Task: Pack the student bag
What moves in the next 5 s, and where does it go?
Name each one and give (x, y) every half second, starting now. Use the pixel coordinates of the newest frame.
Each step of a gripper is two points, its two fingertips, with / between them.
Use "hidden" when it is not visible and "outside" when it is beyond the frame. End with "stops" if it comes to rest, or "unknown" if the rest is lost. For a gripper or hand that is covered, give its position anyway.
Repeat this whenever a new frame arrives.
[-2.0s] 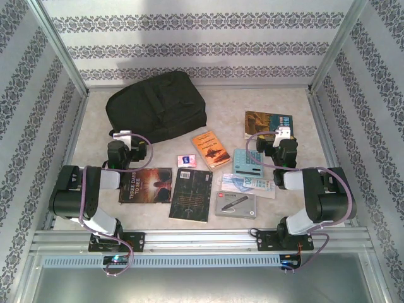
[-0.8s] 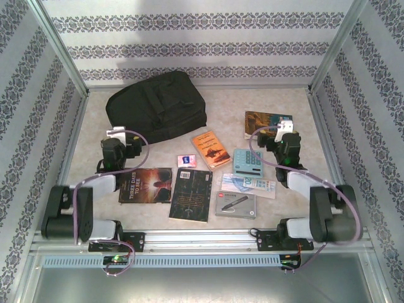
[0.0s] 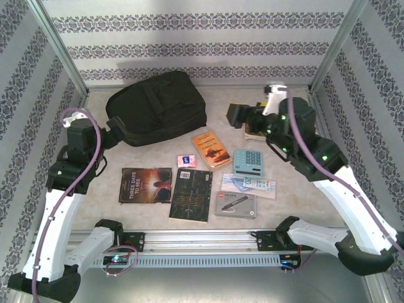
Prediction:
black backpack: (157, 109) (157, 109) (157, 109) (158, 108) (163, 106) (175, 107) (188, 109) (196, 111) (199, 112) stops
robot's left gripper: (92, 135)/(117, 123) (98, 141)/(116, 126) (117, 133)/(126, 126) (124, 130)/(124, 130) (130, 119)/(130, 118) (152, 120)/(152, 120) (184, 127)/(184, 127) (198, 128)/(201, 123) (163, 120)/(173, 109) (153, 133)/(162, 127) (168, 128)/(168, 127)
robot's right gripper: (231, 105)/(256, 105) (241, 140)/(261, 148) (235, 152)/(252, 162) (234, 141)/(249, 153) (229, 133)/(242, 148) (216, 125)/(229, 141) (204, 121)/(218, 136) (204, 124)/(209, 129) (212, 125)/(213, 126) (219, 125)/(220, 125) (219, 126)/(220, 126)

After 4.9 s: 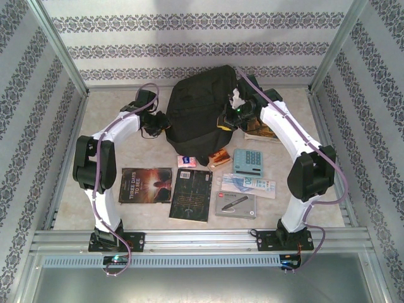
black backpack: (201, 112) (191, 115) (189, 116) (187, 123) (185, 129) stops
robot's left gripper: (165, 129)/(168, 126) (161, 128)/(161, 128) (163, 125)/(163, 124) (158, 121)/(158, 121) (142, 140)/(149, 136) (158, 123)/(166, 120) (184, 132)/(191, 127) (196, 136)/(202, 130) (201, 136)/(206, 129) (204, 137)/(206, 134) (205, 135)/(205, 135)
robot's right gripper: (219, 126)/(220, 127) (211, 109)/(225, 118) (229, 104)/(246, 115) (237, 108)/(250, 117) (218, 127)/(229, 134) (215, 126)/(223, 132) (216, 130)/(219, 134) (217, 131)/(218, 132) stops

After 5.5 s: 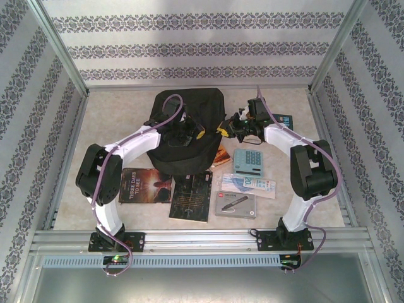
black backpack: (186, 131) (190, 131) (191, 130) (190, 129) (189, 127) (189, 127) (190, 128) (192, 130) (193, 129) (194, 122) (196, 120)
robot's left gripper: (203, 132)/(203, 132) (201, 136)/(201, 136) (197, 140)/(200, 137) (206, 138)/(213, 133) (211, 133)/(217, 131) (216, 129)/(216, 129) (209, 131)/(209, 131) (206, 137)/(206, 137) (202, 139)/(207, 135) (203, 137)/(207, 127) (204, 129)/(207, 122)
robot's right gripper: (219, 129)/(219, 130) (221, 130)/(221, 131) (225, 131)/(225, 132) (221, 124)/(221, 125) (219, 122)/(219, 123) (218, 123)/(218, 123) (221, 127)/(221, 127) (223, 128)/(223, 129) (223, 127)/(223, 128) (220, 115)/(220, 115) (219, 111)/(218, 112)

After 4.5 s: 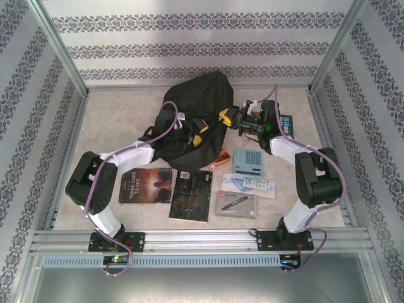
robot's left gripper: (203, 137)/(207, 127) (204, 129)/(206, 122) (198, 123)/(199, 114) (205, 120)/(205, 114) (207, 120)/(207, 115) (206, 125)/(207, 119) (209, 123)/(210, 118) (210, 121)/(210, 121) (207, 129)/(207, 129) (198, 144)/(198, 144) (188, 144)/(188, 144)
robot's right gripper: (220, 114)/(220, 115) (219, 112)/(218, 112) (218, 112)/(218, 113) (217, 113)/(217, 113) (217, 113)/(217, 114) (217, 113)/(217, 114) (216, 113)/(216, 113) (217, 116)/(217, 116) (222, 125)/(222, 126) (224, 126)/(224, 127) (223, 119)/(234, 127)

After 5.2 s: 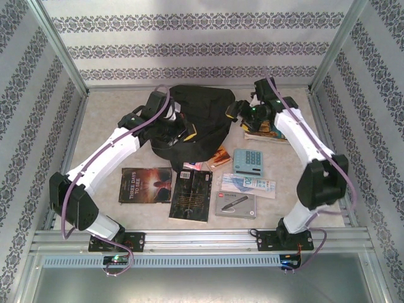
black backpack: (193, 124) (199, 128) (206, 132) (209, 133) (209, 131) (209, 130) (207, 126) (207, 124) (210, 124) stops
robot's left gripper: (195, 134)/(195, 134) (222, 133)/(222, 133) (228, 144)/(228, 144) (219, 152)/(219, 152) (201, 154)/(201, 154) (191, 151)/(192, 151) (203, 143)/(203, 143) (227, 136)/(227, 136) (226, 142)/(226, 142) (227, 140)/(227, 140) (218, 143)/(218, 143)
robot's right gripper: (229, 115)/(240, 125) (233, 129)/(243, 143) (233, 143)/(239, 153) (235, 151)/(235, 151) (237, 150)/(237, 150) (241, 148)/(241, 148) (231, 128)/(232, 129) (249, 123)/(261, 132) (235, 138)/(243, 150) (234, 144)/(238, 151) (236, 149)/(237, 150)

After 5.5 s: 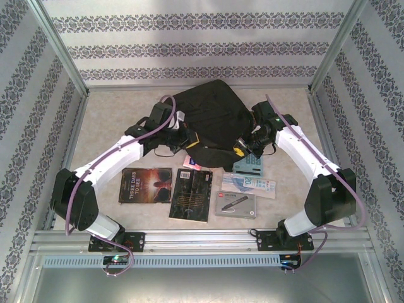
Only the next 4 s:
black backpack: (212, 124) (211, 122) (209, 121) (210, 119) (209, 121) (208, 121) (199, 117) (183, 119) (166, 121)
robot's left gripper: (198, 140)/(198, 140) (182, 138)/(183, 138) (181, 127)/(181, 127) (186, 123)/(186, 123) (181, 125)/(181, 125) (171, 127)/(172, 127) (159, 112)/(159, 112) (135, 118)/(136, 118) (129, 130)/(129, 130)
robot's right gripper: (237, 151)/(237, 152) (235, 150)/(235, 150) (233, 147)/(233, 147) (233, 147)/(234, 147) (232, 150)/(233, 150) (234, 151)/(235, 151) (226, 126)/(226, 126) (199, 122)/(200, 122) (196, 128)/(207, 131)

